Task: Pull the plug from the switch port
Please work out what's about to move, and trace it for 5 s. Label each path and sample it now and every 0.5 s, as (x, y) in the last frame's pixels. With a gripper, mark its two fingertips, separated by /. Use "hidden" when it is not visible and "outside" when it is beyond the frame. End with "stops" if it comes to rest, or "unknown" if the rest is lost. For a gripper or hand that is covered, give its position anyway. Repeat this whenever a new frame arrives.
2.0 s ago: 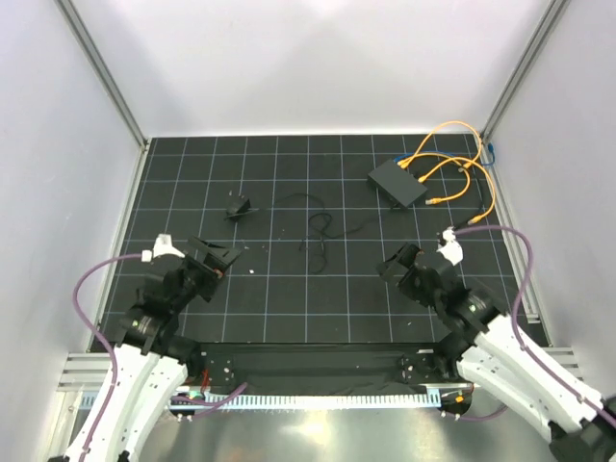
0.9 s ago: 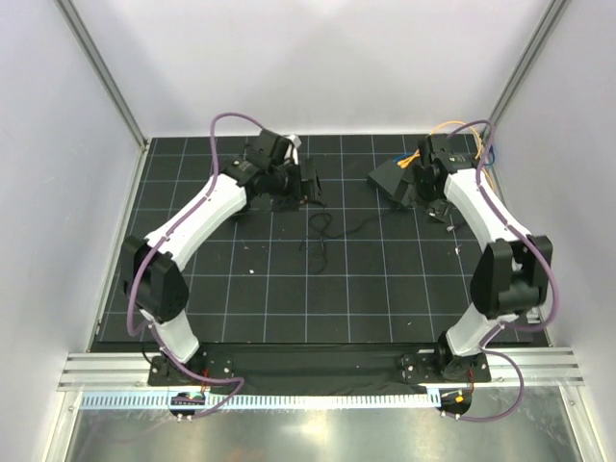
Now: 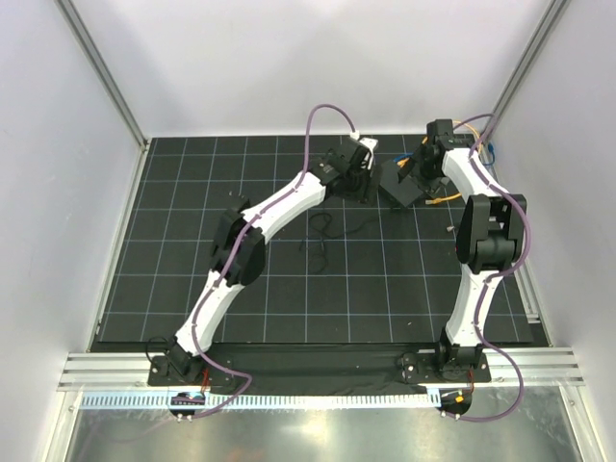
robot's left gripper: (355, 196)/(376, 202) (382, 204)/(399, 211) (380, 203)/(393, 209) (384, 202)/(395, 207) (388, 202)/(398, 206) (387, 205)/(398, 209) (390, 210)/(392, 211) (392, 212)/(392, 212) (392, 213)/(392, 213) (392, 213)/(392, 213) (389, 217)/(389, 217)
robot's right gripper: (403, 182)/(422, 197) (407, 174)/(418, 186) (404, 178)/(413, 187) (403, 178)/(410, 185) (402, 178)/(408, 185) (401, 177)/(407, 184) (402, 184)/(408, 191) (399, 198)/(410, 207) (397, 201)/(408, 210) stops

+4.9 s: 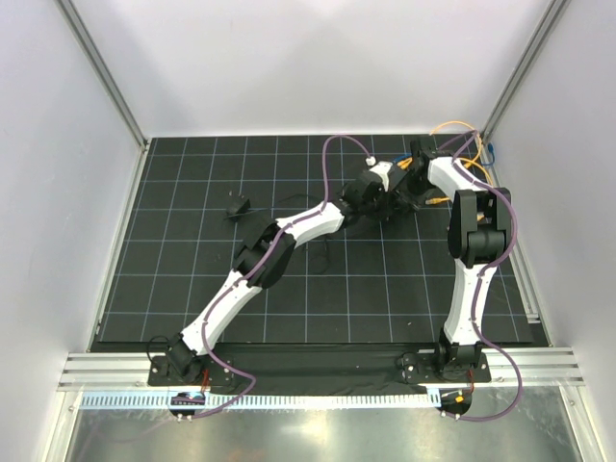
black network switch: (398, 183) (401, 179) (402, 179) (402, 179) (402, 179) (402, 179) (402, 179) (402, 179) (398, 181) (389, 186) (385, 204)
black power adapter with thin cord: (300, 220) (298, 220) (272, 222) (252, 218) (249, 222) stops
yellow ethernet cable: (466, 183) (469, 182) (469, 182) (469, 182) (469, 182) (469, 182) (469, 182) (469, 182) (468, 183) (464, 187) (462, 198)
black ethernet cable: (459, 190) (462, 188) (462, 188) (462, 188) (462, 188) (462, 188) (462, 188) (462, 188) (461, 189) (458, 195) (456, 206)
yellow ethernet cable: (447, 144) (451, 142) (451, 142) (451, 142) (451, 142) (451, 142) (451, 142) (451, 142) (450, 143) (443, 147) (437, 158)
yellow ethernet cable: (441, 175) (444, 172) (444, 172) (444, 172) (444, 172) (444, 172) (444, 172) (444, 172) (442, 174) (437, 179) (434, 193)
blue ethernet cable: (449, 157) (453, 156) (453, 156) (453, 156) (453, 156) (453, 156) (453, 156) (453, 156) (451, 157) (445, 160) (442, 170)
robot's left gripper: (391, 214)/(391, 214) (385, 222)/(385, 222) (338, 235)/(338, 235) (271, 223)/(271, 223) (264, 215)/(280, 216) (266, 216)/(282, 217) (272, 226)/(286, 226) (283, 223)/(295, 223) (294, 217)/(306, 218) (304, 214)/(316, 216) (313, 211)/(325, 213)
robot's right gripper: (396, 204)/(406, 212) (398, 201)/(408, 209) (390, 208)/(404, 217) (374, 224)/(391, 230) (375, 214)/(392, 220) (401, 168)/(418, 177) (402, 159)/(418, 167) (398, 160)/(415, 167) (393, 162)/(409, 168) (382, 172)/(395, 176) (379, 189)/(391, 191)

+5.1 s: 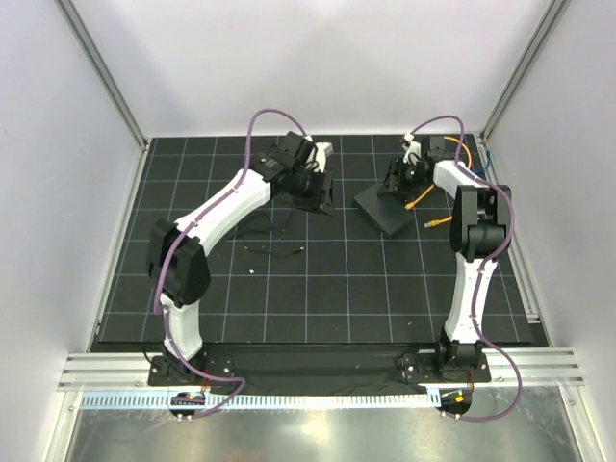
robot's left gripper: (322, 213)/(334, 214) (346, 217)/(358, 218) (369, 222)/(380, 222) (376, 223)/(387, 224) (382, 227)/(393, 228) (387, 225)/(395, 226) (387, 226)/(395, 226) (386, 226)/(393, 226) stops
robot's right gripper: (379, 195)/(390, 197) (383, 198)/(397, 205) (414, 200)/(427, 214) (424, 206)/(433, 221) (427, 204)/(432, 217) (421, 211)/(424, 221) (412, 211)/(415, 220) (406, 212)/(409, 220) stops

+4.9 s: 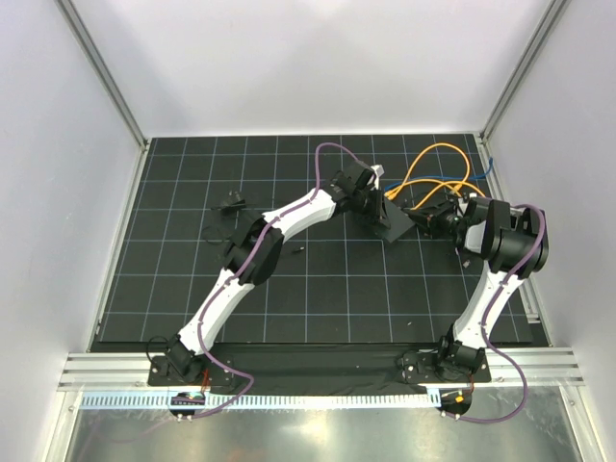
yellow ethernet cable: (462, 207) (462, 204) (461, 196) (442, 169) (386, 135) (328, 152) (314, 167) (319, 175) stops
robot's left gripper: (386, 228)/(389, 227) (386, 228)/(389, 228) (385, 228)/(388, 228) (379, 225)/(389, 224) (311, 199)/(323, 194) (266, 196)/(279, 190) (265, 200)/(278, 194) (300, 202)/(312, 198) (369, 217)/(381, 216) (378, 223)/(390, 223) (379, 215)/(389, 215)
robot's right gripper: (408, 214)/(408, 216) (411, 208)/(412, 211) (425, 194)/(426, 196) (405, 170)/(407, 173) (353, 133)/(356, 134) (301, 178)/(304, 178) (306, 190)/(316, 193) (348, 176)/(365, 184) (401, 208)/(409, 219) (407, 204)/(414, 214) (406, 206)/(411, 215)

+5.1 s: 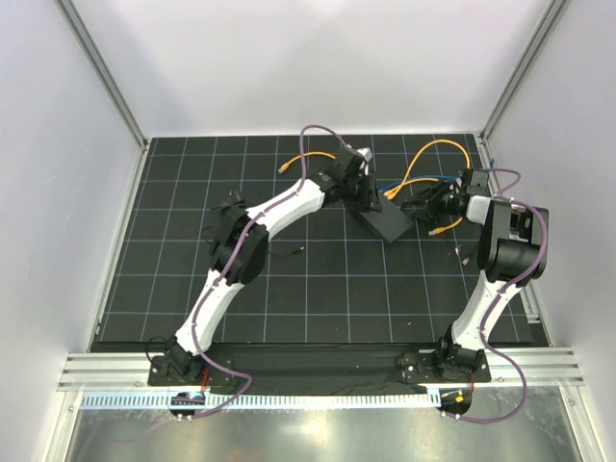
robot's left gripper: (370, 210)/(380, 209) (373, 204)/(380, 204) (382, 206)/(387, 206) (382, 217)/(387, 216) stops
robot's right gripper: (408, 203)/(413, 214) (409, 203)/(415, 215) (406, 203)/(410, 211) (402, 203)/(405, 210) (398, 204)/(401, 211) (397, 205)/(400, 211) (398, 207)/(399, 211) (398, 207)/(399, 210) (400, 202)/(401, 205) (403, 200)/(405, 202) (403, 197)/(404, 199)

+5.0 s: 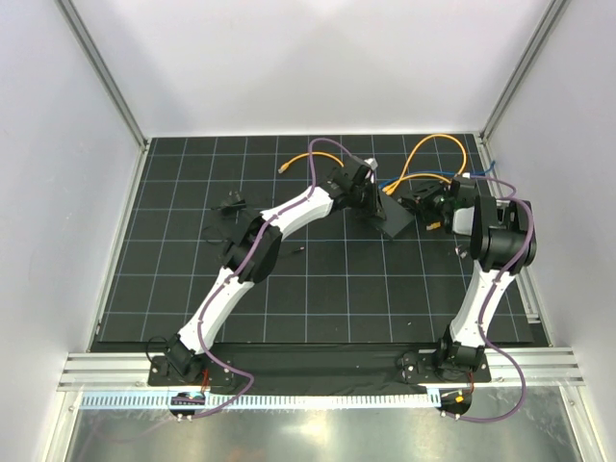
black ethernet cable: (454, 212) (438, 197) (415, 179) (390, 165) (348, 175) (340, 181) (334, 180) (325, 172) stops
robot's left gripper: (382, 219)/(384, 218) (373, 216)/(379, 215) (360, 204)/(370, 203) (304, 214)/(317, 214) (273, 222)/(288, 221) (278, 226)/(293, 225) (288, 231)/(302, 230) (286, 228)/(299, 227) (288, 228)/(301, 226) (294, 225)/(306, 221) (336, 207)/(347, 204)
robot's right gripper: (403, 197)/(404, 199) (412, 174)/(413, 177) (430, 158)/(432, 160) (366, 171)/(368, 173) (327, 171)/(329, 173) (313, 164)/(315, 167) (299, 158)/(300, 161) (285, 150)/(286, 153) (278, 144)/(282, 152) (306, 151)/(321, 164) (366, 148)/(380, 166)

